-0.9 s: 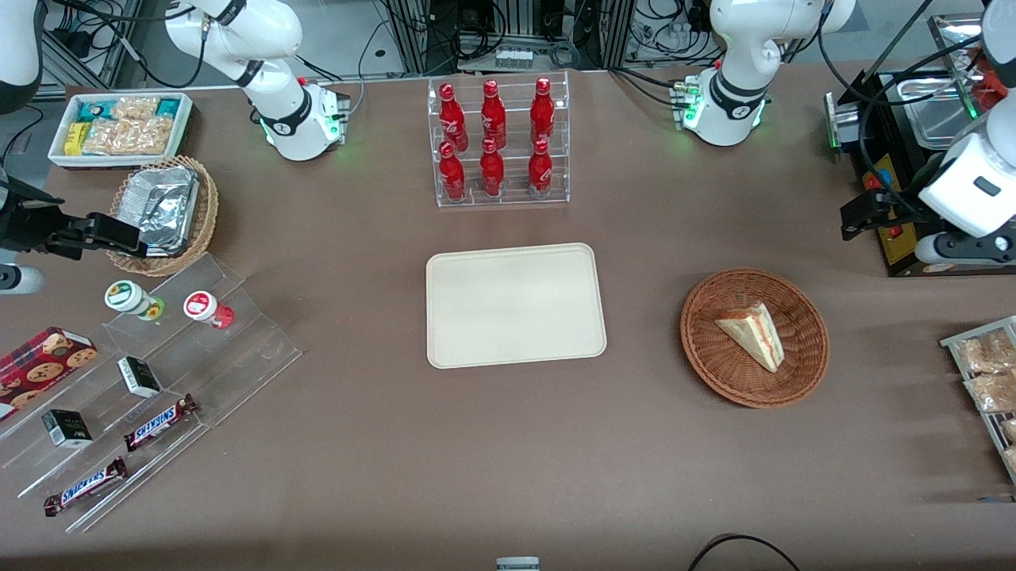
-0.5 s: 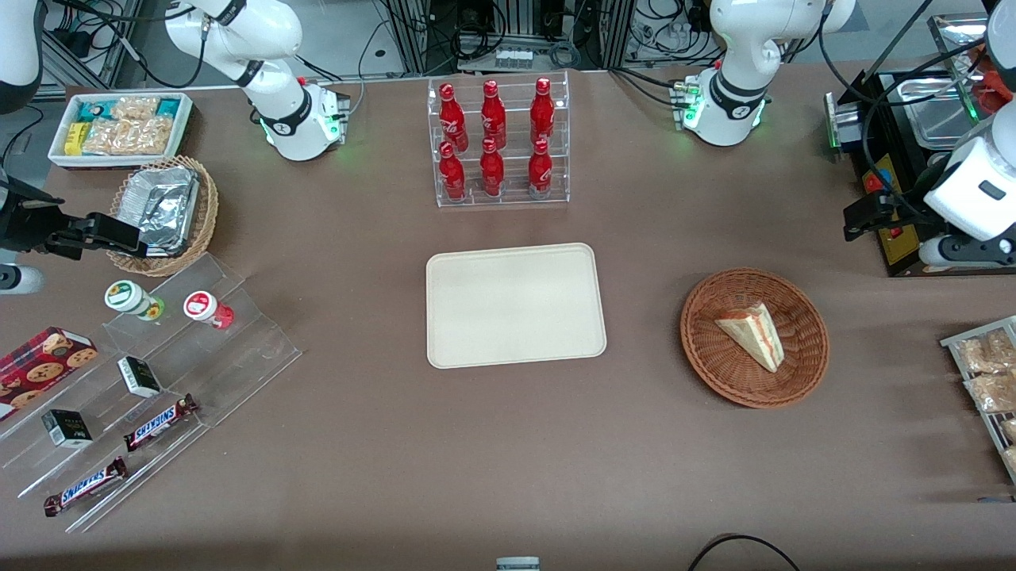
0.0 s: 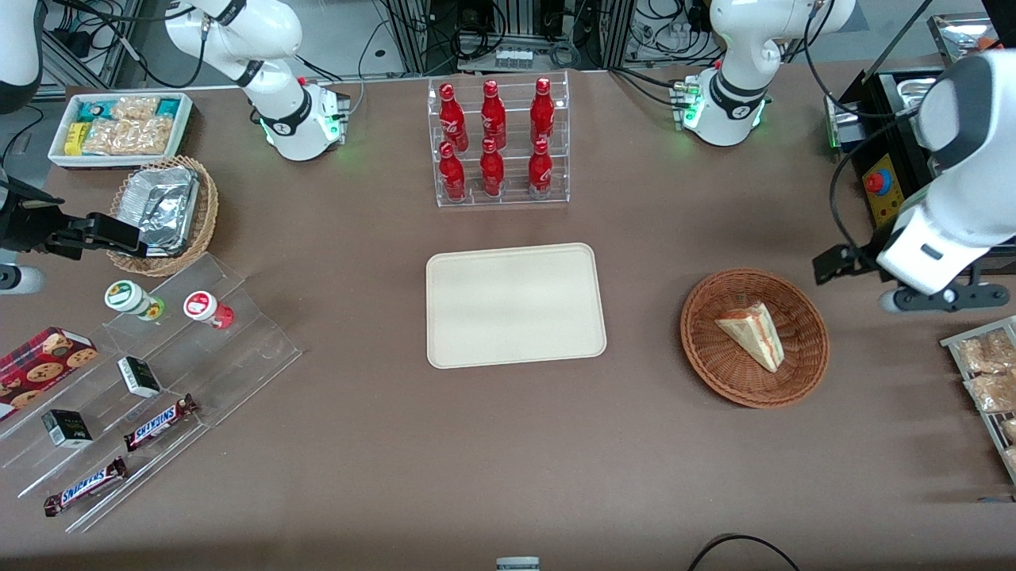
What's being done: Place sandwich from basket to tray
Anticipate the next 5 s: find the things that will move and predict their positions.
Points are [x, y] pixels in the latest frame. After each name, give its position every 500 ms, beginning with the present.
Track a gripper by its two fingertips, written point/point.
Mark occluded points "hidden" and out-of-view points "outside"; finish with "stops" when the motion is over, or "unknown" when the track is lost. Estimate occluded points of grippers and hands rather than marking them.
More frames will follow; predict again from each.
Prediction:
triangular sandwich: [754, 335] [754, 335] [754, 335] [754, 335] [754, 335] [752, 332] [750, 329] [688, 320] [582, 309] [519, 309] [512, 308]
gripper: [821, 278]/[880, 274] [783, 318]/[825, 298] [751, 324]/[787, 302] [742, 327]/[777, 305] [738, 332]/[771, 311] [746, 329]/[758, 322] [754, 319]/[761, 316] [690, 301]/[698, 299] [572, 277]/[580, 277] [513, 290]/[520, 290] [506, 291]/[513, 291]

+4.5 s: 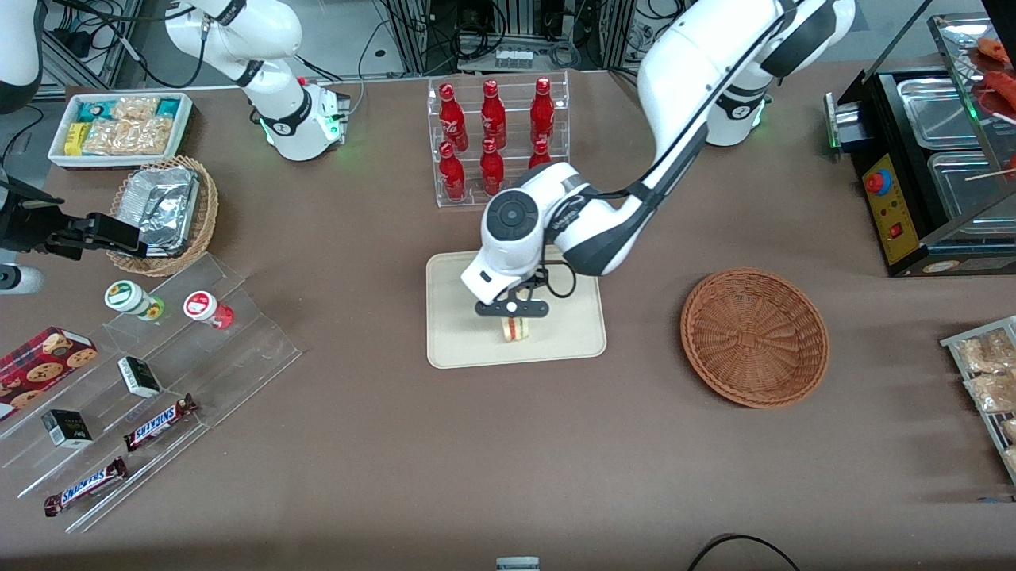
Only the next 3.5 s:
gripper: [510, 290]/[517, 290] [506, 291]/[513, 291] [500, 290]/[523, 291] [530, 306]/[578, 299] [636, 302]/[690, 288] [721, 276]/[779, 267] [759, 234]/[822, 229] [799, 233]/[861, 228]

